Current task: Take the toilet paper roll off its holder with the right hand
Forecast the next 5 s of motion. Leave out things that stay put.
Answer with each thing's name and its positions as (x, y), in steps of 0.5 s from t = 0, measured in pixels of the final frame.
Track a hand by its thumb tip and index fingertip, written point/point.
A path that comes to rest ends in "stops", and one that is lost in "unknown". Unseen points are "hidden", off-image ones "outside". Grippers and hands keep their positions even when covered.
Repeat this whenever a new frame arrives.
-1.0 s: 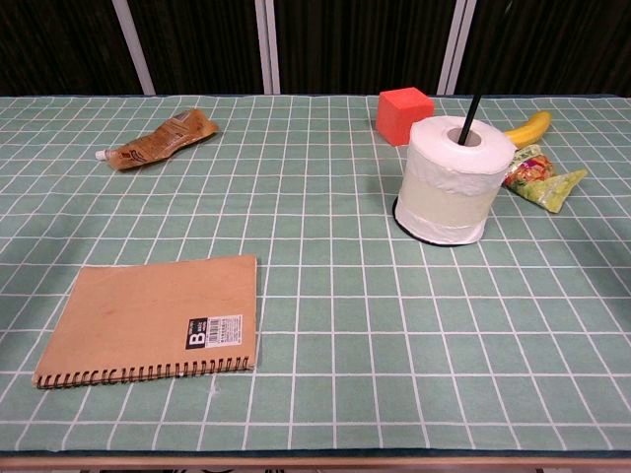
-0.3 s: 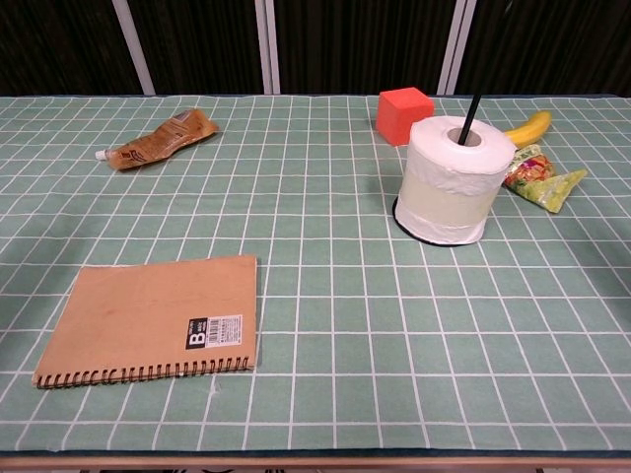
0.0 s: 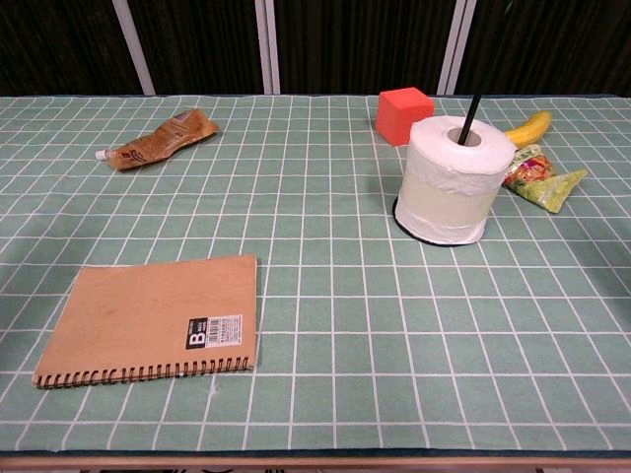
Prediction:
white toilet paper roll: (453, 180) (453, 180) (453, 180) (453, 180) (448, 180) (445, 173) (449, 130) (492, 24) hidden (629, 10) (617, 130)
black wire roll holder: (457, 156) (457, 156) (457, 156) (457, 156) (457, 155) (453, 151) (448, 150) (436, 144) stops
black five-fingered robot hand: outside outside (539, 213)/(548, 141) (474, 194)/(481, 131) (447, 199)/(459, 142) (439, 189)/(447, 139) (442, 148)/(452, 100) outside outside outside outside

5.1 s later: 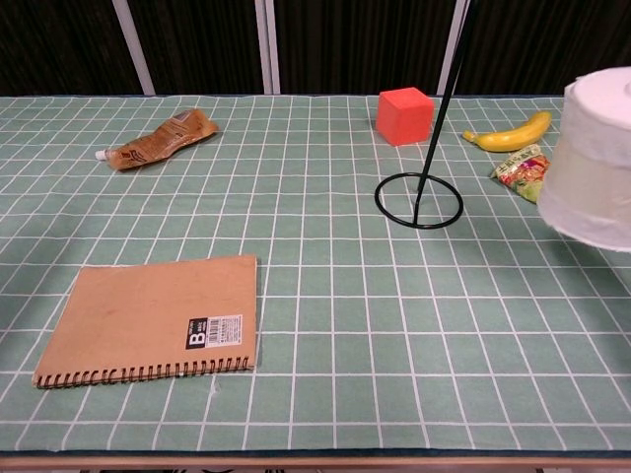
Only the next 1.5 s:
white toilet paper roll: (613, 160) (520, 211) (461, 227) (456, 243)
black five-fingered robot hand: outside (527, 240)/(526, 174) (462, 255)/(470, 181) (462, 267)/(471, 180)

